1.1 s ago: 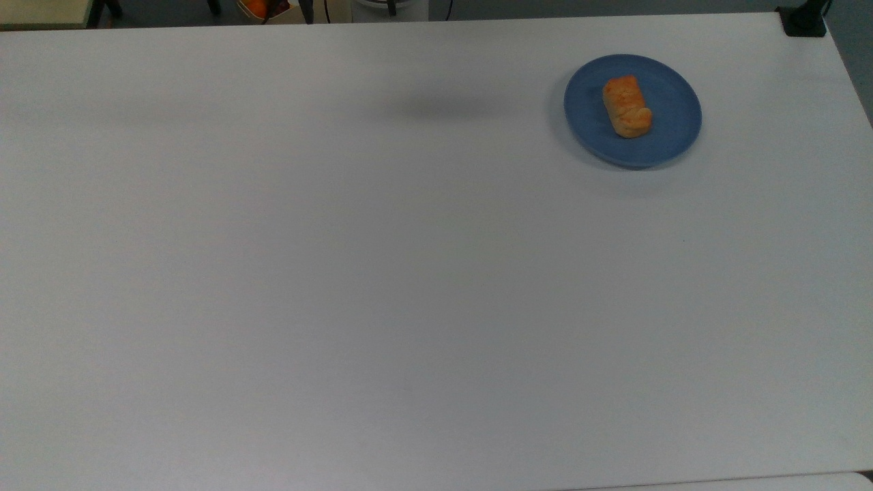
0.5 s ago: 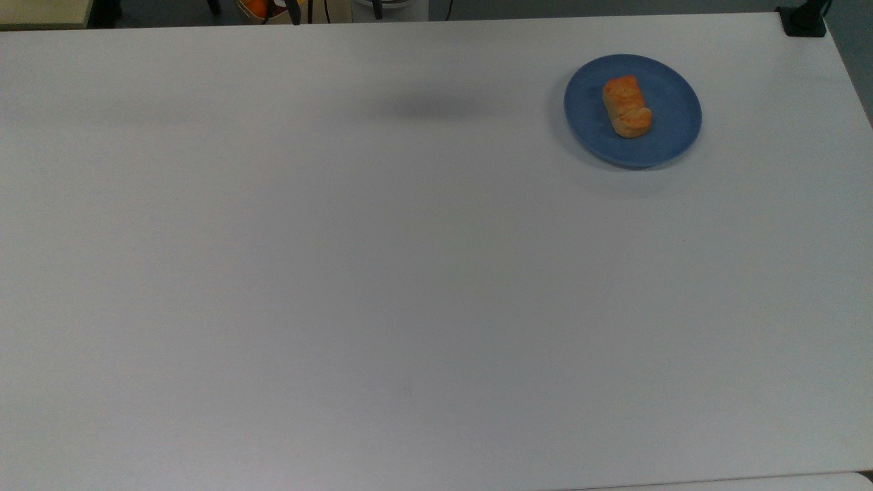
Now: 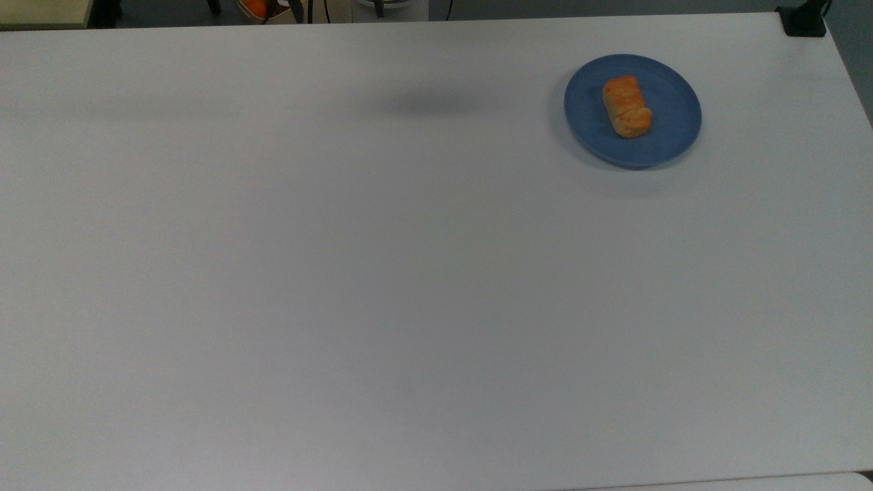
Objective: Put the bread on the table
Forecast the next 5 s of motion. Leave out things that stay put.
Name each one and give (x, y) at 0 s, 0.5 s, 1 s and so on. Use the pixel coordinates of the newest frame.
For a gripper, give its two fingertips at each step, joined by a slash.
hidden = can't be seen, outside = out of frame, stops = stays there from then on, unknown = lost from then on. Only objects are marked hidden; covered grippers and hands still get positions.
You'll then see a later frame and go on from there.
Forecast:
golden bread roll: (628, 106) (628, 106) (628, 106) (628, 106) (628, 106) (628, 106) (628, 107) (629, 107) (623, 112) (586, 124) (457, 152)
black robot gripper: (300, 23)/(381, 16) (417, 18)/(495, 7) (541, 25)/(614, 12) (578, 71)/(644, 55) (593, 92)/(653, 79) (598, 109)/(655, 97) (603, 115)/(653, 103) (609, 116)/(645, 105) (606, 120)/(636, 109) (569, 131)/(601, 120) (438, 149)/(474, 148)

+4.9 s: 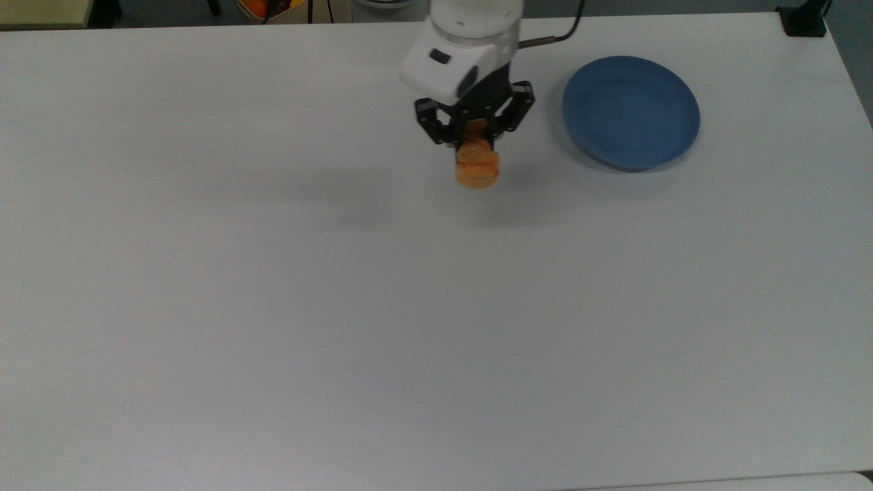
golden bread roll: (476, 153) (320, 169) (171, 213) (91, 267) (83, 287) (86, 294) stops
black robot gripper: (457, 150)/(492, 149) (301, 165)/(340, 166) (152, 209)/(195, 214) (75, 262)/(114, 269) (67, 282)/(107, 289) (59, 291)/(112, 295) (39, 295)/(118, 294) (1, 228)/(68, 234) (38, 80)/(119, 98) outside outside

